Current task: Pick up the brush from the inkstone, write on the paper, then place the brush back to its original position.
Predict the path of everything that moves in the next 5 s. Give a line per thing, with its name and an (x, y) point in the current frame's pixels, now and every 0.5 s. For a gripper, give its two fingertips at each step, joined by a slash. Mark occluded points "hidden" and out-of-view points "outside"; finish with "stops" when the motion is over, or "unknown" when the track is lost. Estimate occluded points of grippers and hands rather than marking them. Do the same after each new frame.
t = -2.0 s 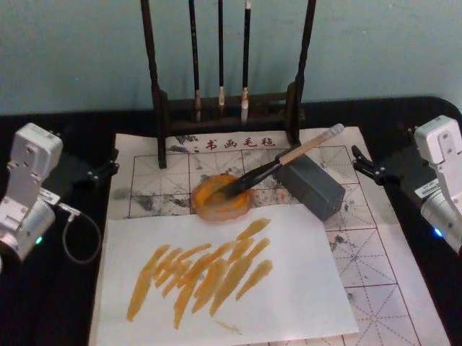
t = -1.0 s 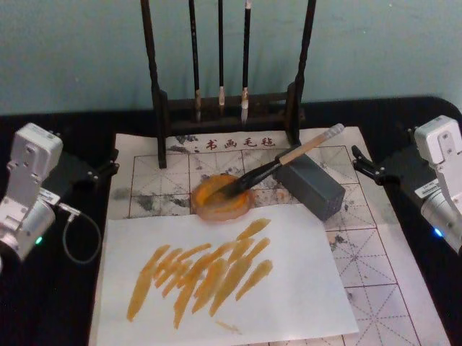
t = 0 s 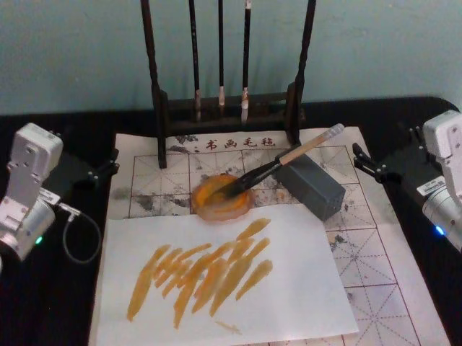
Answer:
robot's right gripper: (356, 144)/(398, 123) (352, 143)/(389, 136) (339, 136)/(362, 145) (329, 128)/(345, 144) (324, 120)/(338, 138) (318, 119)/(332, 138) (318, 118)/(331, 136) (319, 118)/(331, 136) (319, 118)/(331, 137) (319, 120)/(330, 135) (323, 124)/(327, 131)

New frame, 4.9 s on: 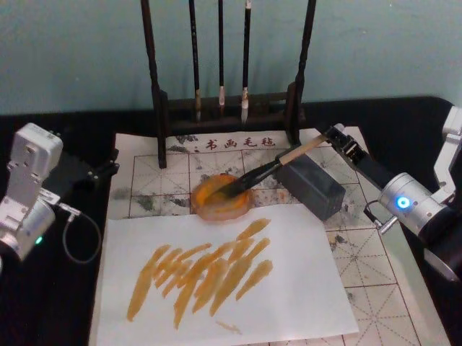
wooden-handled calligraphy brush: (271, 167) (271, 167) (271, 167) (273, 162) (277, 157) (283, 158) (287, 166) (286, 172) (283, 175) (276, 178) (270, 182)
robot's right gripper: (322, 123)/(327, 131) (324, 126)/(327, 130) (324, 126)/(327, 130) (328, 122)/(330, 126) (333, 115)/(334, 119) (341, 111)/(343, 115) (343, 118)/(345, 122) (341, 121)/(343, 123) (330, 121)/(332, 123) (320, 121)/(322, 121) (311, 124)/(314, 124)

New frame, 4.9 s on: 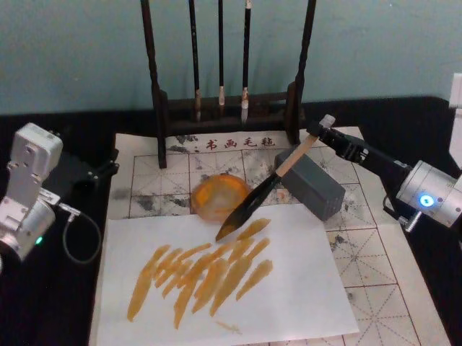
wooden-handled calligraphy brush: (271, 181) (267, 185) (268, 187) (272, 185) (282, 181) (289, 174) (292, 166) (289, 159) (285, 155) (279, 157) (273, 158)
robot's right gripper: (313, 123)/(316, 124) (306, 127)/(309, 127) (306, 130)/(309, 130) (312, 129)/(315, 129) (322, 125)/(326, 126) (332, 121)/(335, 122) (340, 108)/(343, 109) (339, 104)/(342, 105) (332, 101)/(335, 103) (320, 104)/(323, 106) (315, 109)/(319, 112)

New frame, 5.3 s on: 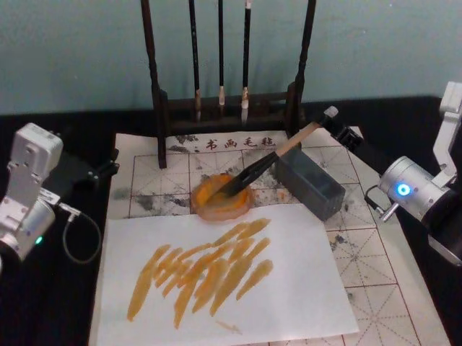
wooden-handled calligraphy brush: (270, 159) (270, 162) (271, 166) (272, 168) stops
robot's right gripper: (317, 112)/(321, 115) (319, 117)/(322, 120) (320, 122)/(324, 125) (322, 128)/(325, 131) (323, 128)/(326, 132) (323, 128)/(326, 132) (319, 125)/(327, 133) (316, 121)/(331, 137) (316, 120)/(332, 137) (326, 134)/(345, 143) (342, 147)/(370, 145)

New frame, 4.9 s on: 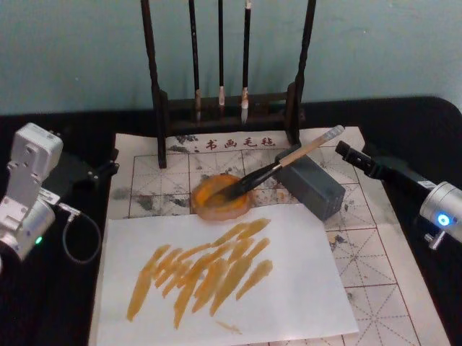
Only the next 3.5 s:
robot's right gripper: (341, 144)/(367, 145) (341, 147)/(375, 141) stops

